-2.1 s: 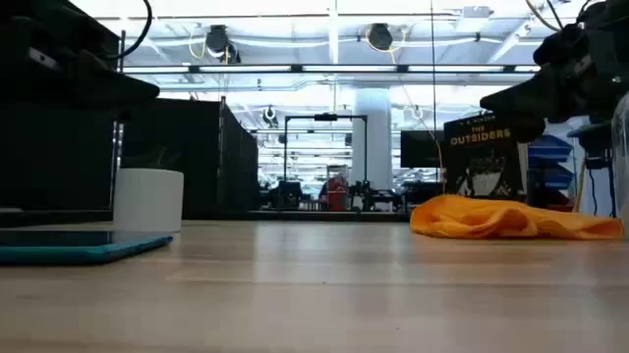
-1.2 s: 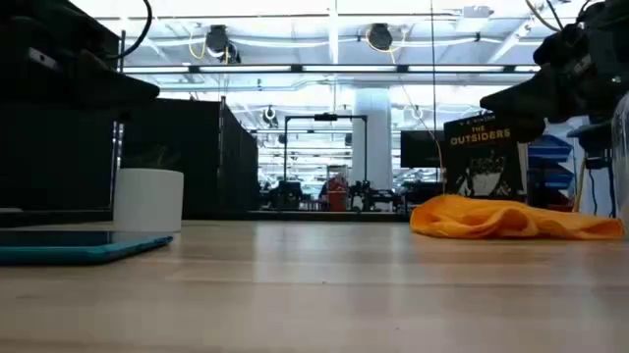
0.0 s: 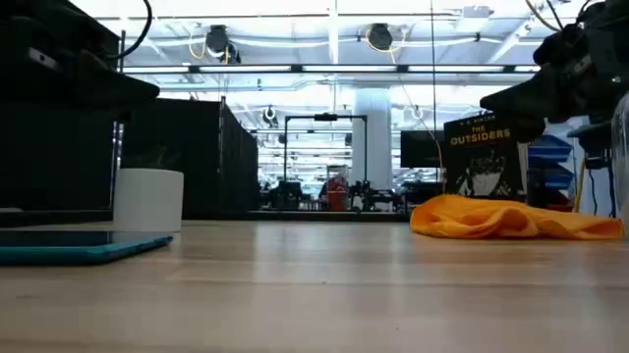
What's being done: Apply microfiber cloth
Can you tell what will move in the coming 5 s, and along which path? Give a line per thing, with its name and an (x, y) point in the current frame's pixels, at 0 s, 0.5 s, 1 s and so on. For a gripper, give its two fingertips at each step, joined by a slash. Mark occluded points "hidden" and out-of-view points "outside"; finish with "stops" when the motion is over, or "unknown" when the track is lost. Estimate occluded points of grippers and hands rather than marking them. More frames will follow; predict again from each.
left gripper: (158, 90)/(158, 93) (158, 90)/(158, 93) (158, 90)/(158, 93) (158, 90)/(158, 93) (158, 90)/(158, 93) (158, 90)/(158, 93) (166, 81)/(162, 84) (132, 82)/(116, 83) outside outside outside
right gripper: (481, 101)/(482, 105) (481, 101)/(482, 105) (481, 101)/(482, 105) (481, 101)/(482, 105) (481, 101)/(482, 105) (481, 101)/(482, 105) (481, 99)/(482, 103) (481, 100)/(482, 104) (481, 104)/(483, 105) (481, 110)/(485, 106) (472, 81)/(478, 74)

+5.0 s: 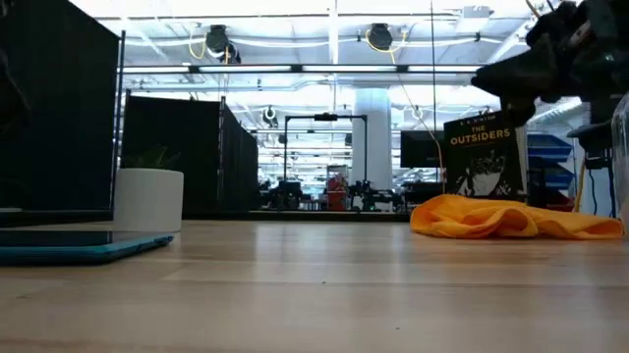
teal tablet: (61, 244) (71, 244) (79, 244) (72, 245) (63, 245) (64, 244) (127, 252) (334, 289) (332, 289) (320, 287) (309, 286)
left gripper: outside outside outside outside outside outside outside outside (29, 133)/(7, 145) (78, 163)/(44, 185) (126, 192)/(81, 225)
right gripper: (472, 81)/(478, 74) (427, 46)/(432, 38) (314, 81)/(321, 68) (227, 169)/(234, 158) (164, 251)/(169, 243) (164, 248)/(173, 239) (167, 234)/(183, 220) (228, 211)/(241, 201) (397, 184)/(420, 193) (456, 220)/(478, 245) (515, 256)/(536, 297)

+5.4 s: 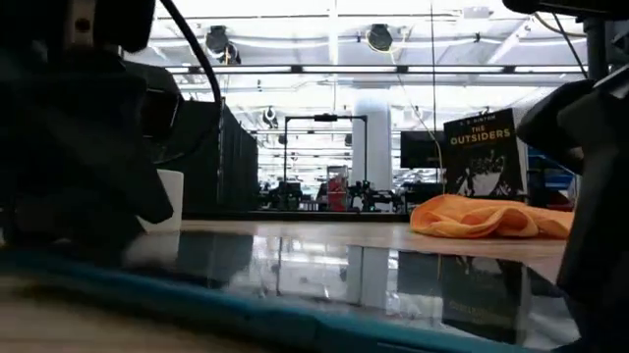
teal tablet: (300, 284) (289, 234) (276, 175) (266, 111) (295, 88) (309, 88) (312, 89) (315, 90) (319, 92) (334, 103) (360, 81)
glass cleaner spray bottle: hidden hidden hidden (626, 159) (626, 159) (626, 159) (618, 152) (609, 144) (602, 137) stops
left gripper: (165, 216)/(110, 257) (158, 175)/(123, 222) (171, 132)/(149, 164) (199, 89)/(184, 104) (245, 77)/(235, 87) (263, 81)/(254, 89) (269, 84)/(260, 92) (274, 86)/(265, 94) (283, 91)/(275, 99) (311, 106)/(303, 112) (340, 84)/(334, 89)
right gripper: (562, 284)/(582, 338) (455, 265)/(482, 315) (395, 239)/(434, 292) outside outside outside outside outside outside outside outside

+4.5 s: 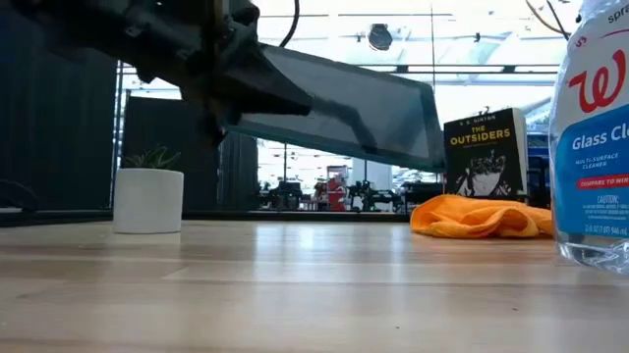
teal tablet: (334, 103) (360, 81) (381, 63) (395, 53) (406, 65) (426, 63) (472, 49) (478, 34) (478, 18) (478, 17) (471, 24)
left gripper: (311, 106)/(303, 112) (340, 84)/(334, 89) (360, 66)/(354, 71) (375, 57)/(369, 62) (386, 69)/(380, 73) (406, 68)/(400, 72) (452, 55)/(444, 60) (454, 41)/(446, 47) (453, 20)/(445, 26) (453, 20)/(445, 26) (446, 29)/(439, 35)

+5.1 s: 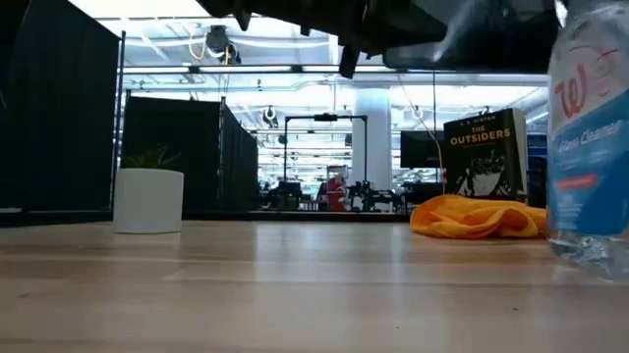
teal tablet: (470, 25) (451, 32) (438, 79) (433, 97) (430, 102) (429, 104) (432, 123) (427, 162) (415, 166) (381, 116) (362, 150)
glass cleaner spray bottle: (595, 135) (618, 135) stops
orange microfiber cloth: (506, 219) (506, 219) (506, 219) (506, 219) (506, 219) (504, 219) (500, 222) (497, 224) (495, 224) (503, 224) (505, 222)
left gripper: (445, 31)/(437, 37) (430, 33)/(423, 37) (421, 84)/(415, 82) (410, 98)/(414, 94) (407, 102)/(410, 97) (408, 105)/(411, 100) (414, 125)/(417, 120) (411, 165)/(416, 159) (401, 170)/(408, 164) (361, 120)/(365, 114) (314, 123)/(305, 127)
right gripper: outside outside outside (609, 157)/(584, 147) (588, 176)/(559, 168) (568, 204)/(529, 195) (556, 226)/(512, 212) (546, 227)/(514, 215) (543, 227)/(517, 216) (535, 211)/(529, 207) (533, 204)/(527, 201)

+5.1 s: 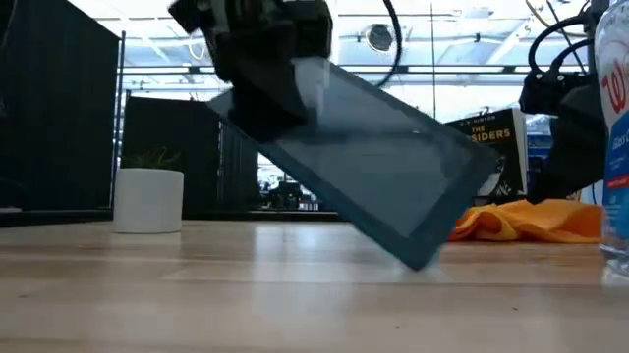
teal tablet: (359, 157) (397, 184) (400, 208) (418, 267) stops
orange microfiber cloth: (505, 222) (505, 222) (505, 222) (505, 222) (503, 221) (501, 221) (495, 219) (463, 192) (423, 133) (418, 116) (421, 137)
left gripper: (305, 124)/(293, 129) (329, 156)/(316, 166) (328, 177)/(307, 183) (324, 195)/(274, 184) (341, 200)/(305, 195) (357, 204)/(337, 205) (363, 206)/(351, 210) (341, 207)/(330, 211) (315, 214)/(306, 218) (310, 216)/(300, 221) outside
right gripper: (533, 203)/(527, 200) (531, 203)/(525, 200) (530, 202)/(523, 199) (526, 204)/(519, 200) (512, 211)/(505, 207) (499, 219)/(490, 214) (486, 222)/(477, 216) (451, 186)/(443, 181) (406, 112)/(399, 109) (401, 94)/(393, 90) (401, 121)/(393, 117)

